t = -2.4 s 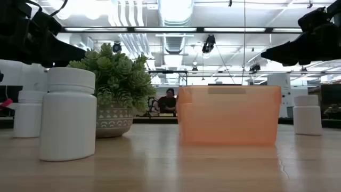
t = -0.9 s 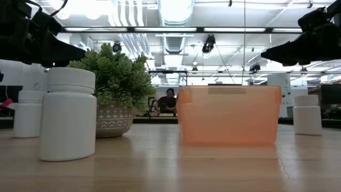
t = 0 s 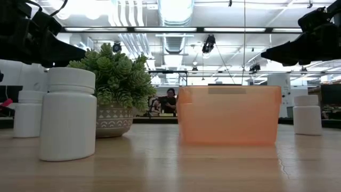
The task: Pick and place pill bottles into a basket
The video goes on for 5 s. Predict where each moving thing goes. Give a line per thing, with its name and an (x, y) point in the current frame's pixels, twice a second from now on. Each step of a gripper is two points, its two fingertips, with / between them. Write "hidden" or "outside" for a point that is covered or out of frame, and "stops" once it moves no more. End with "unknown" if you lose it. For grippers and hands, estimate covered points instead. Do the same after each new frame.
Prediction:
robot's right gripper: (266, 52)/(261, 55) (266, 52)/(261, 55) (266, 52)/(261, 55) (266, 52)/(261, 55) (266, 52)/(261, 55) (266, 52)/(261, 55) (266, 52)/(261, 55) (266, 52)/(261, 55) (266, 49)/(261, 52) (266, 31)/(261, 41) outside/(275, 2)

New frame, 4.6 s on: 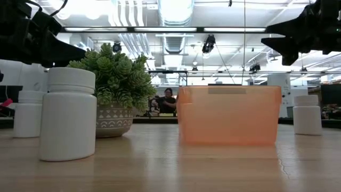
robot's right gripper: (266, 29)/(261, 40) outside outside outside outside outside outside outside (272, 15)/(269, 26) (275, 13)/(265, 28) (286, 12)/(267, 29)

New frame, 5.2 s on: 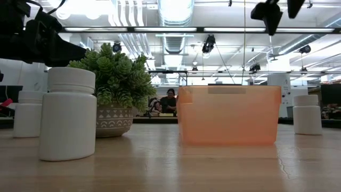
white pill bottle: (307, 115) (307, 115) (307, 115) (307, 115) (307, 115) (307, 115) (307, 115) (307, 115) (307, 115) (306, 113) (305, 94)
robot's right gripper: (292, 20)/(272, 36) (303, 38)/(279, 53) (309, 55)/(282, 67) (310, 78)/(282, 86) (319, 96)/(289, 101) (318, 98)/(288, 102) (316, 100)/(286, 102) (318, 102)/(288, 104) (311, 102)/(292, 104) (308, 103)/(295, 104) (307, 80)/(293, 84)

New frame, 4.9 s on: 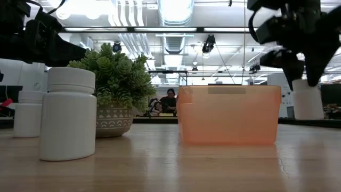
white pill bottle: (307, 100) (287, 68) (268, 57) (256, 60) (248, 68) (246, 81) (251, 98) (253, 105) (254, 111) stops
robot's right gripper: (309, 86)/(295, 89) (293, 52)/(280, 59) (273, 38)/(257, 46) (260, 41)/(242, 47) (254, 41)/(235, 48) (257, 63)/(237, 67) (259, 82)/(238, 84) (263, 90)/(242, 92) (263, 90)/(238, 92) (262, 85)/(234, 88) (268, 72)/(240, 77)

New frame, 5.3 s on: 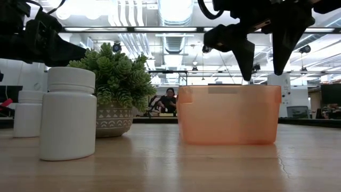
robot's right gripper: (276, 74)/(249, 79) (271, 56)/(246, 62) (256, 40)/(237, 45) (244, 43)/(234, 45) (251, 57)/(247, 56) (254, 68)/(252, 67) (262, 86)/(259, 82) (263, 77)/(261, 76) (262, 88)/(261, 88) (260, 92)/(262, 92) (260, 96)/(262, 97)

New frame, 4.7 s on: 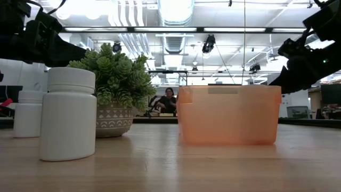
white pill bottle: hidden hidden hidden hidden hidden hidden hidden hidden hidden (243, 77) (241, 68)
robot's right gripper: (260, 93)/(262, 94) (261, 98)/(263, 98) (262, 101)/(264, 101) (261, 102)/(262, 102) (261, 106)/(262, 105) (259, 108)/(261, 106) (259, 107)/(261, 106) (257, 104)/(258, 103) (246, 84)/(247, 85) (240, 62)/(238, 65) (249, 51)/(242, 56)

